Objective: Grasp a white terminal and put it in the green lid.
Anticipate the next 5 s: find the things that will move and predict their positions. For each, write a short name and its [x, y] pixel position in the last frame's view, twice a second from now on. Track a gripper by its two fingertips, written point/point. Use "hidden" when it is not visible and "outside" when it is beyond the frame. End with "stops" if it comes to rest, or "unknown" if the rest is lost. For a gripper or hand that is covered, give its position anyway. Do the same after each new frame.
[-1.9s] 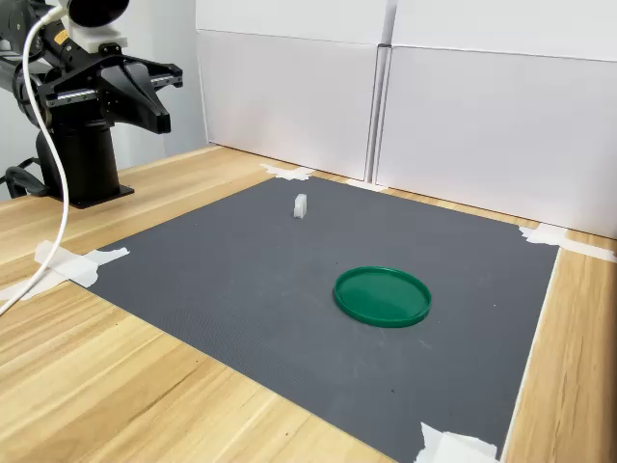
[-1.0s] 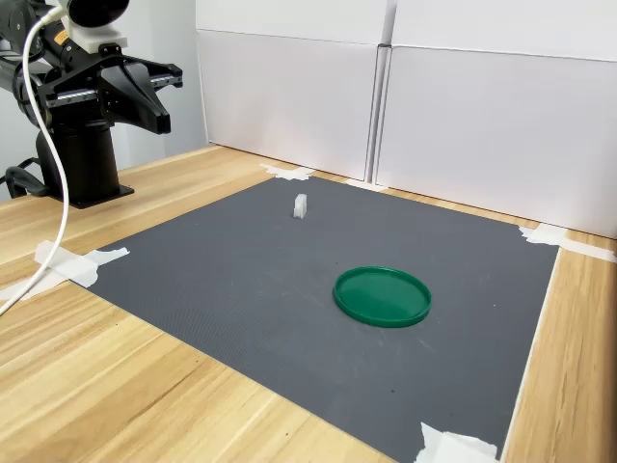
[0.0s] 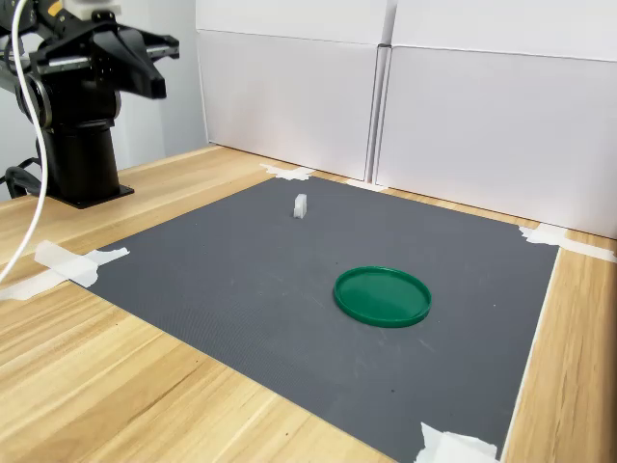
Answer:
gripper: [160, 92]/[160, 92] [184, 74]/[184, 74] [280, 86]/[280, 86] [326, 87]/[326, 87] [313, 95]/[314, 95] [284, 109]/[304, 105] [288, 115]/[323, 108] [287, 157]/[330, 161] [280, 184]/[322, 196] [283, 198]/[318, 209] [293, 209]/[300, 212]

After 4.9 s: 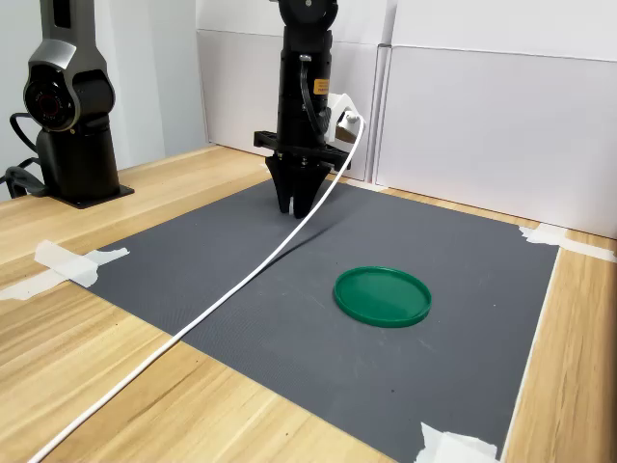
white terminal connector: hidden hidden hidden hidden [380, 225] [385, 248] [367, 282] [343, 299] [336, 302] stops
gripper: [290, 208]/[303, 214] [303, 182]/[309, 183] [285, 169]/[290, 171] [290, 162]/[293, 165] [367, 197]/[372, 201] [366, 267]/[371, 272] [368, 272]/[377, 283] [375, 244]/[399, 268] [430, 116]/[444, 115] [321, 191]/[321, 191] [274, 219]/[282, 232]

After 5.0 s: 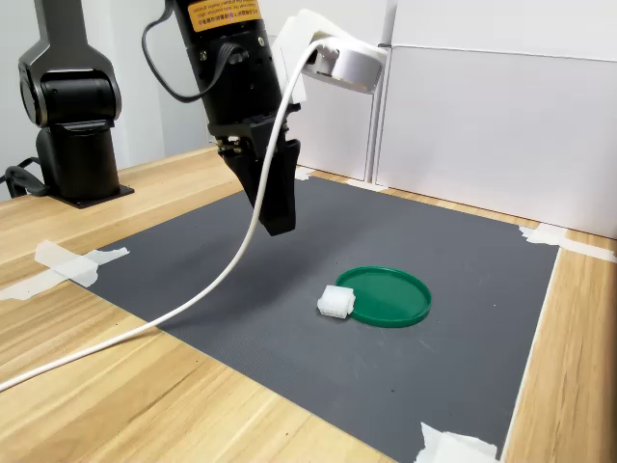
white terminal connector: [336, 302] [336, 302] [337, 301] [340, 300] [345, 305] [346, 308] [346, 308] [346, 308] [346, 308] [348, 308] [354, 282]
round green lid: [383, 296] [383, 296] [384, 296] [389, 297] [397, 294] stops
gripper: [274, 219]/[282, 232] [315, 222]/[313, 255] [320, 268]/[316, 313] [329, 289]/[328, 321] [335, 289]/[335, 296] [363, 227]/[363, 227] [340, 223]/[351, 245] [328, 246]/[346, 280] [322, 279]/[340, 318] [325, 295]/[340, 332] [331, 301]/[337, 322]

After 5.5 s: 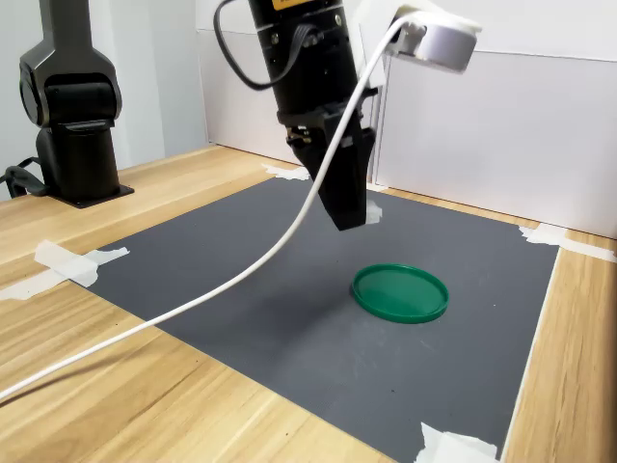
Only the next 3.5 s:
white terminal connector: [364, 212] [404, 212] [416, 234] [407, 275] [402, 293] stops
gripper: [342, 212]/[349, 225] [374, 199]/[385, 209] [390, 245]/[400, 259] [388, 250]/[403, 270] [412, 230]/[430, 248] [448, 29]/[448, 29] outside [204, 35]/[204, 35]

